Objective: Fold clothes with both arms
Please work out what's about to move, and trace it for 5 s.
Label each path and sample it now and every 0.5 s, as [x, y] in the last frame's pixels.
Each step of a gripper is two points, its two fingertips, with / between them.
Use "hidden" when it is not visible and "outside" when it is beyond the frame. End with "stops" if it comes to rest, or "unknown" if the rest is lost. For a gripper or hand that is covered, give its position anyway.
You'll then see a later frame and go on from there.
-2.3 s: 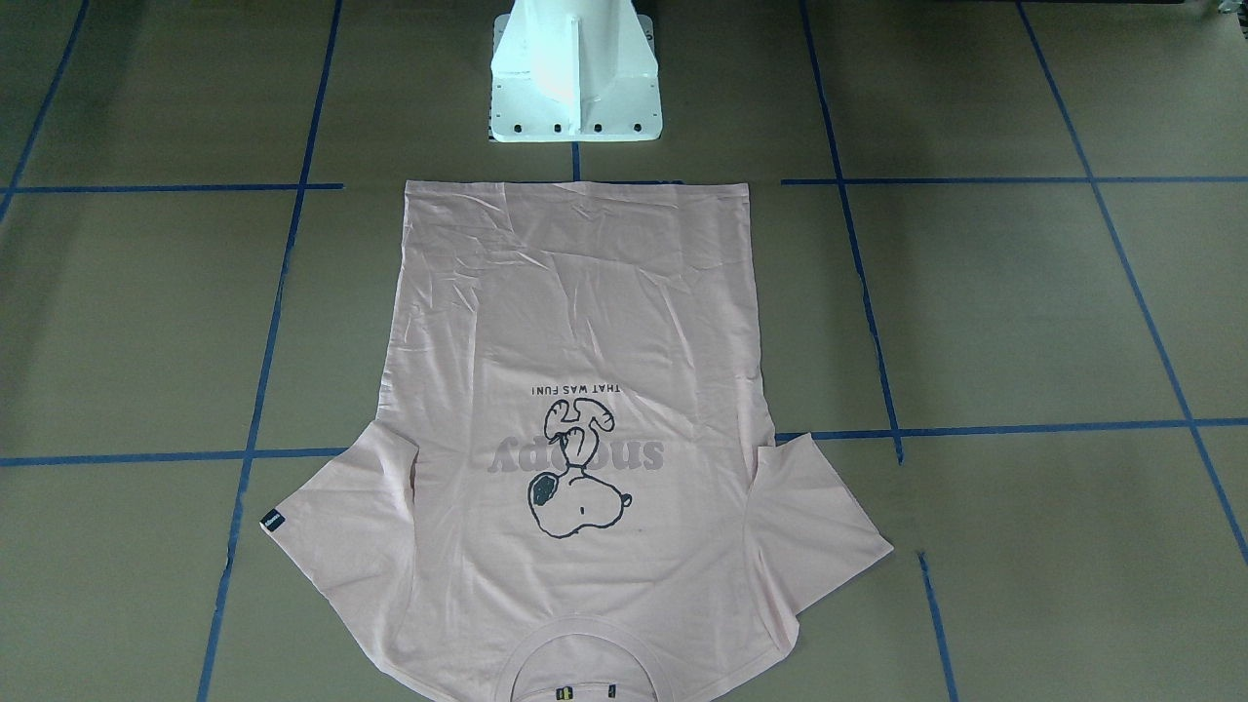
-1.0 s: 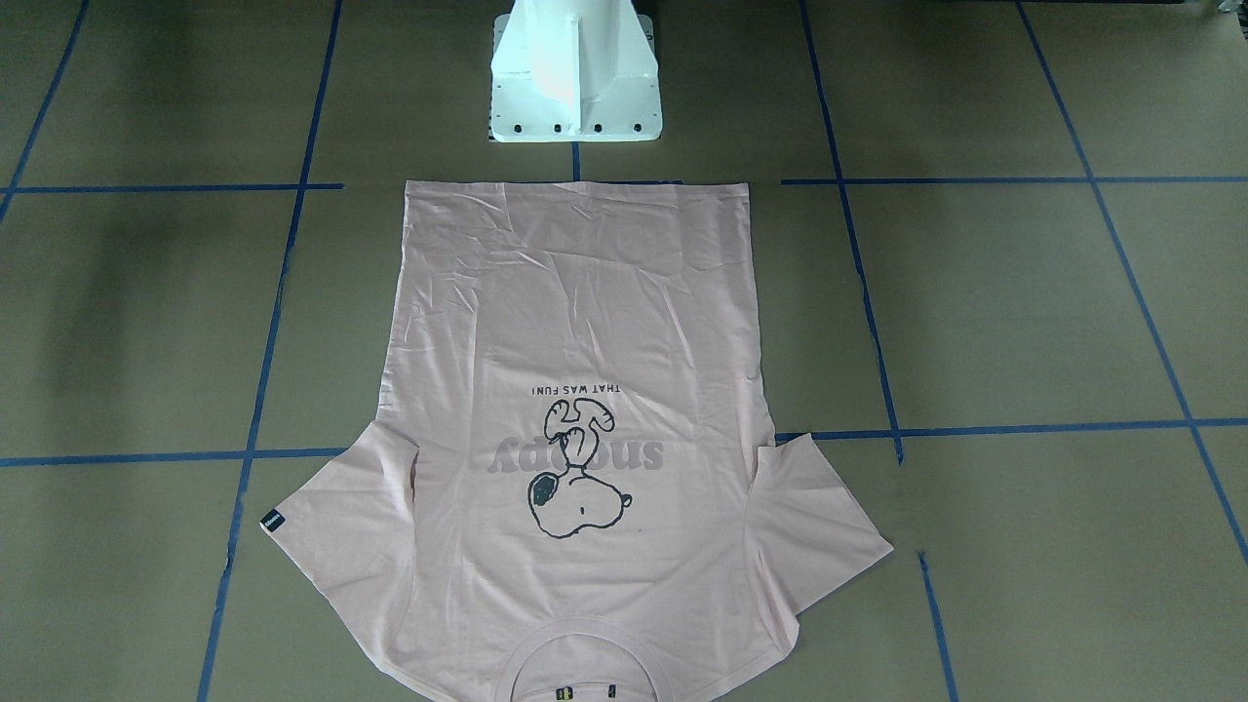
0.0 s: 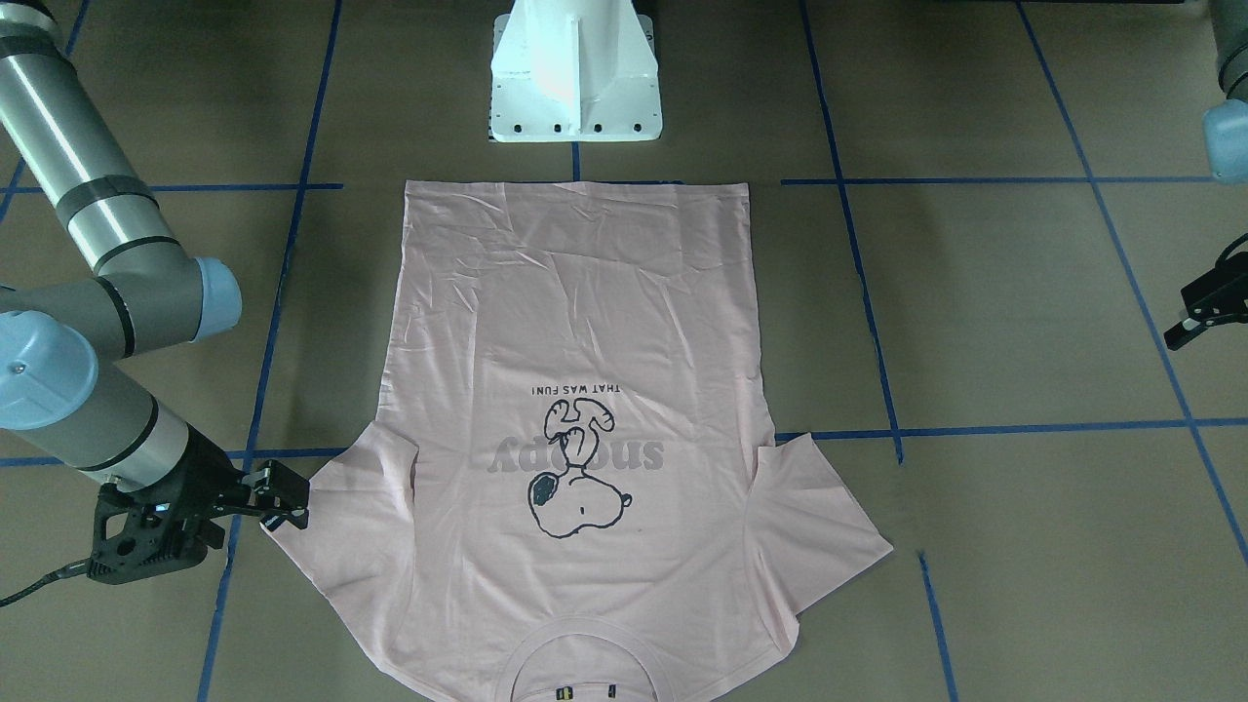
robot's left gripper: outside/[1171, 346] outside/[1170, 345] outside/[1170, 346] outside/[1169, 346] outside/[1169, 346] outside/[1171, 344] outside/[1172, 343] outside/[1173, 344] outside/[1171, 345] [1231, 389]/[1148, 366] [1052, 431]/[971, 429]
robot's right gripper: [303, 522]/[225, 540] [315, 517]/[240, 534] [314, 514]/[240, 530] [311, 516]/[250, 528] [297, 523]/[283, 526] [322, 525]/[320, 525] [399, 529]/[397, 529] [470, 551]/[468, 552] [497, 549]/[458, 560] [515, 504]/[436, 518] [408, 434]/[325, 441]

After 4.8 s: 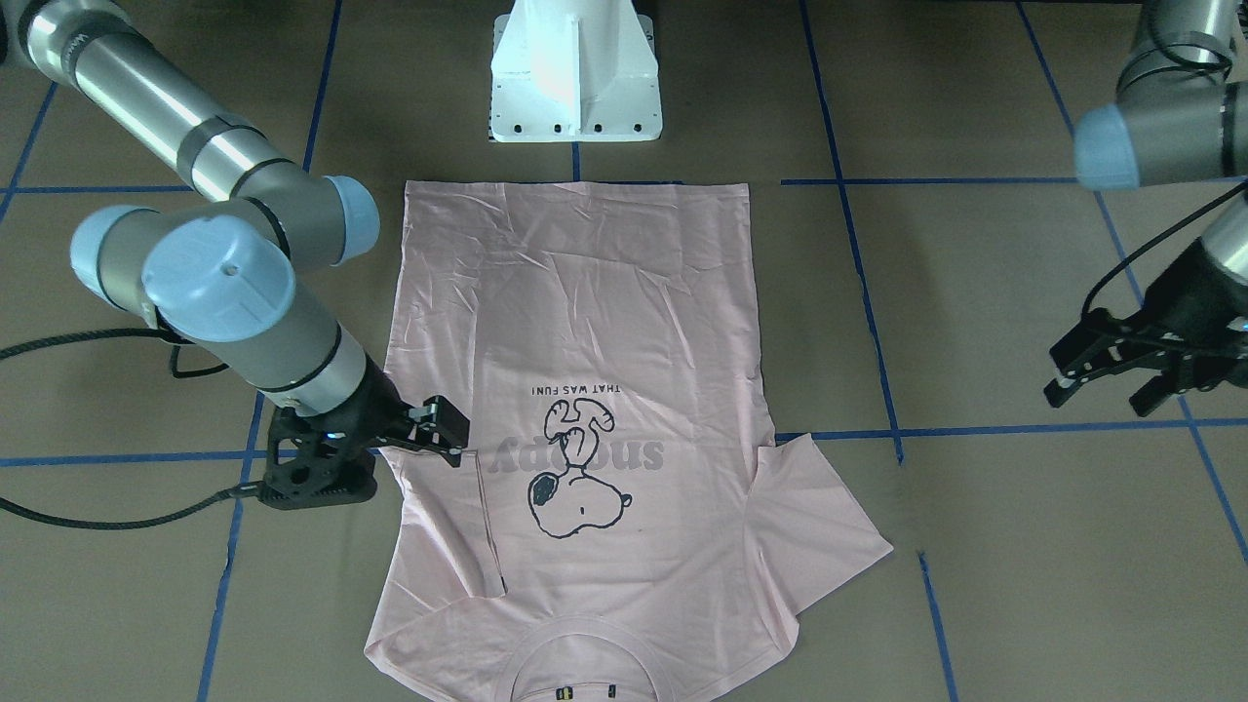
robot's left gripper: [1142, 410]/[1060, 399] [994, 467]/[919, 466] [941, 530]/[869, 534] [923, 544]/[851, 549] [913, 541]/[844, 545] [912, 543]/[849, 547] [898, 550]/[862, 552] [877, 556]/[875, 556] [840, 542]/[838, 542] [729, 483]/[728, 483] [686, 515]/[685, 515]
robot's right gripper: [461, 461]/[382, 471] [352, 406]/[263, 416] [302, 383]/[210, 394] stops

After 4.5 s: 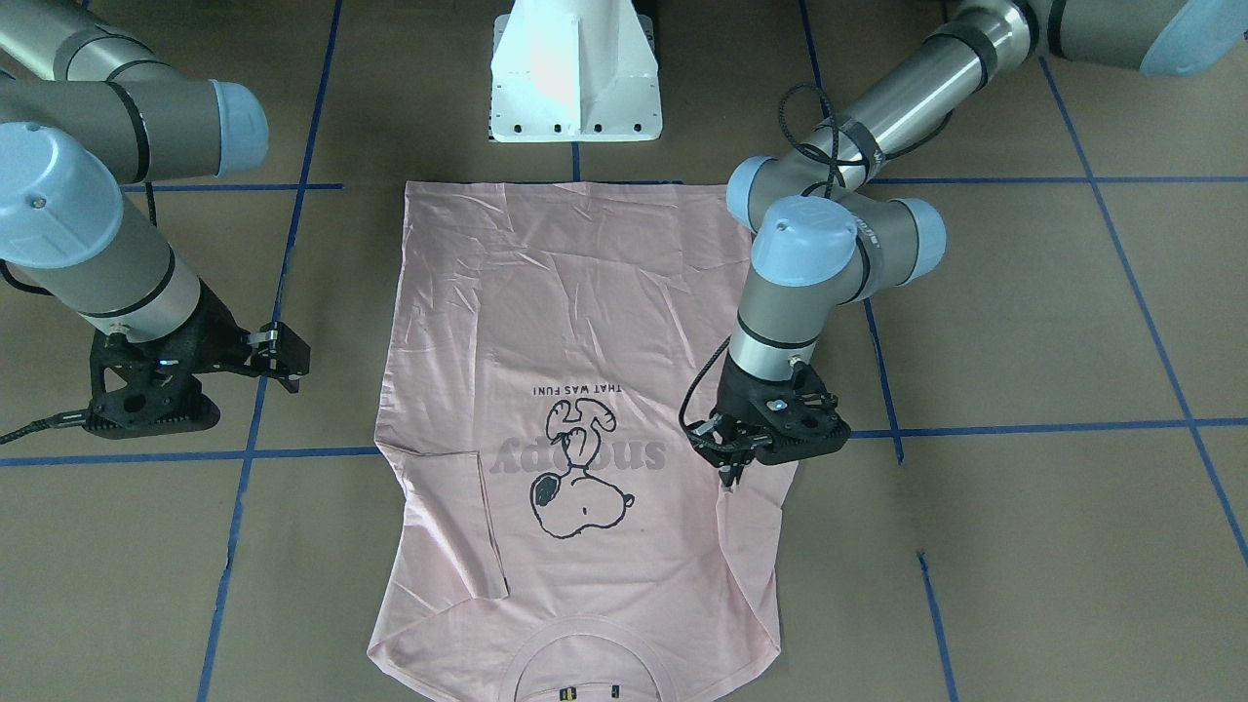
robot's left gripper: [731, 483]/[729, 483] [686, 515]/[685, 515] [675, 534]/[673, 534] [671, 541]/[665, 542] [678, 513]/[609, 520] [743, 412]/[672, 409] [816, 330]/[746, 324] [859, 298]/[791, 293] stops
robot's right gripper: [294, 384]/[204, 394] [294, 385]/[204, 395] [294, 385]/[205, 394] [297, 384]/[208, 394] [305, 383]/[217, 391] [314, 353]/[236, 358] [380, 261]/[312, 262] [444, 207]/[382, 207] [443, 205]/[383, 202] [441, 202]/[382, 198] [446, 192]/[388, 187]

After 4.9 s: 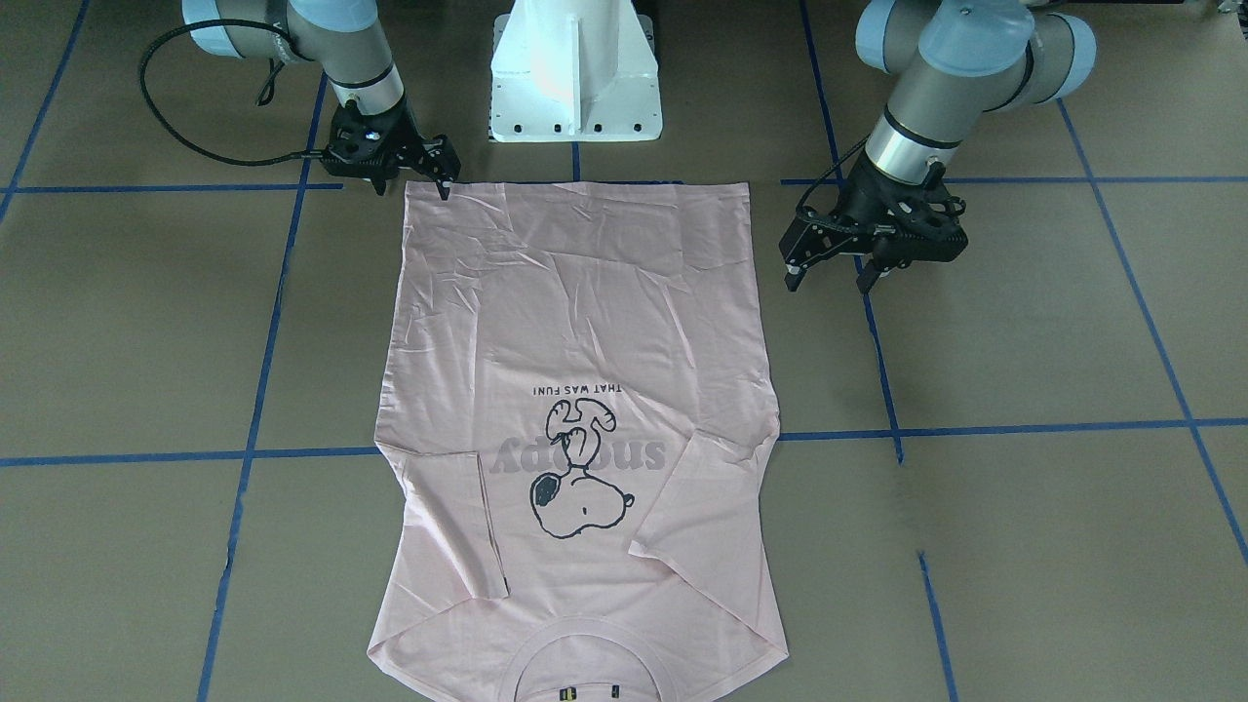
robot's left gripper: [857, 292]/[791, 288] [856, 291]/[790, 288] [856, 291]/[789, 288] [855, 291]/[789, 288] [855, 291]/[789, 288] [814, 258]/[754, 260] [761, 198]/[708, 211] [751, 177]/[700, 194] [756, 180]/[705, 197] [754, 183]/[709, 199] [738, 190]/[720, 197]
robot's right gripper: [445, 194]/[387, 190] [444, 191]/[386, 186] [441, 193]/[386, 188] [424, 195]/[411, 194] [423, 193]/[421, 192] [429, 195]/[427, 195] stops

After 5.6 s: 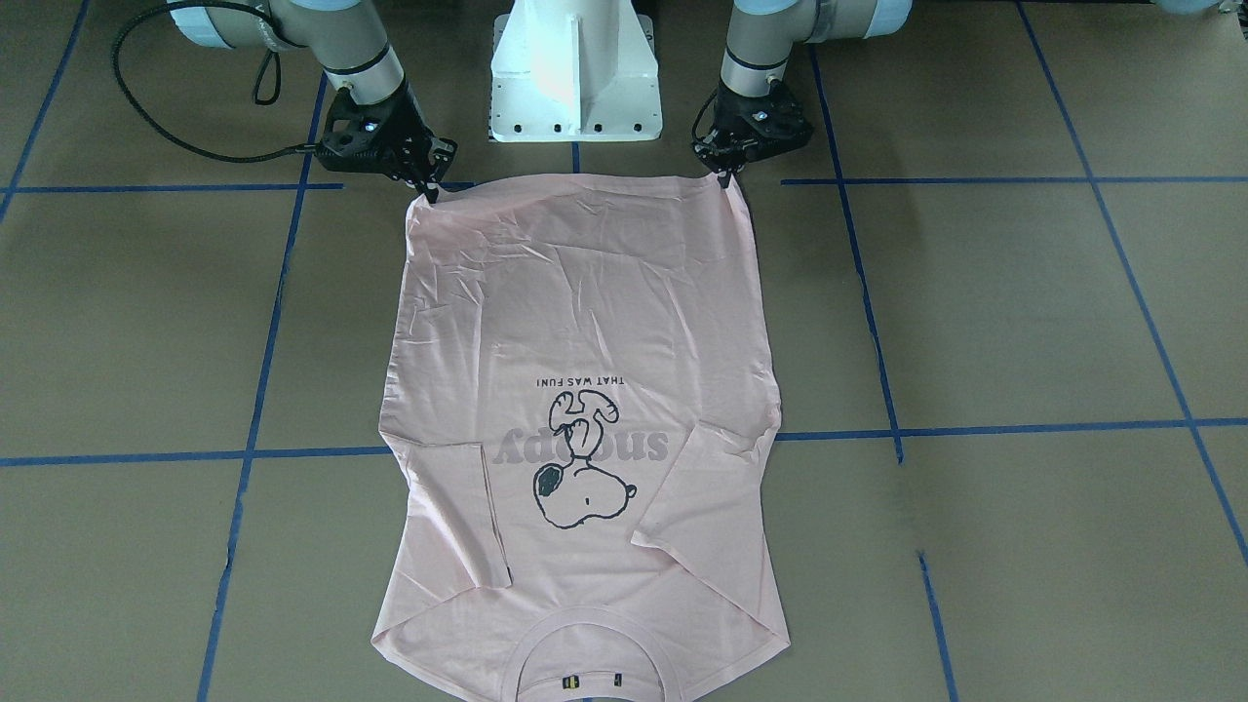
pink Snoopy T-shirt: [583, 441] [577, 379] [570, 317] [571, 315] [574, 342] [578, 375] [581, 408] stops
robot's left gripper: [724, 187]/[723, 187] [713, 153]/[712, 153] [705, 70]/[703, 70] [711, 59]/[710, 59] [728, 148]/[727, 148] [757, 264]/[756, 264] [789, 383]/[787, 383] [786, 429]/[784, 429] [783, 442]/[781, 443] [780, 446]/[778, 446] [781, 444]/[769, 447]
robot's right gripper: [433, 198]/[431, 198] [404, 165]/[403, 165] [385, 75]/[384, 75] [385, 93]/[383, 93] [385, 222]/[383, 222] [387, 339]/[385, 340] [379, 440]/[377, 440] [384, 482]/[382, 482] [388, 506]/[386, 506] [392, 510]/[390, 510] [398, 504]/[394, 504]

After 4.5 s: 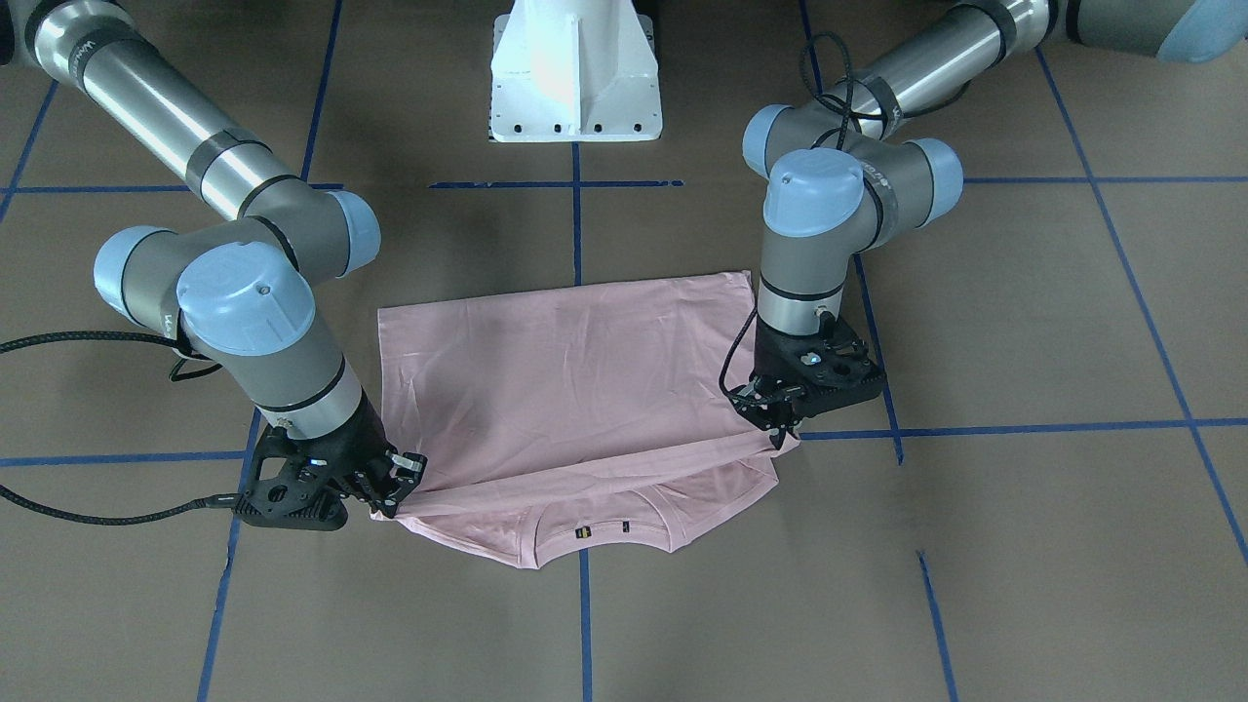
pink Snoopy T-shirt: [579, 413] [579, 413] [579, 413] [579, 413] [579, 413] [579, 413] [579, 413] [579, 413] [579, 413] [578, 413] [525, 366]
robot's left gripper: [780, 446]/[778, 446] [781, 444]/[769, 447] [795, 432]/[744, 445] [786, 409]/[715, 424] [773, 392]/[701, 404] [764, 385]/[692, 395] stops
robot's right gripper: [392, 510]/[389, 510] [398, 505]/[394, 504] [429, 490]/[366, 488] [421, 383]/[347, 383] [424, 321]/[356, 317] [427, 313]/[361, 308] [425, 317]/[360, 311] [421, 319]/[366, 314] [401, 319]/[388, 318] [391, 312]/[390, 312] [366, 232]/[365, 232]

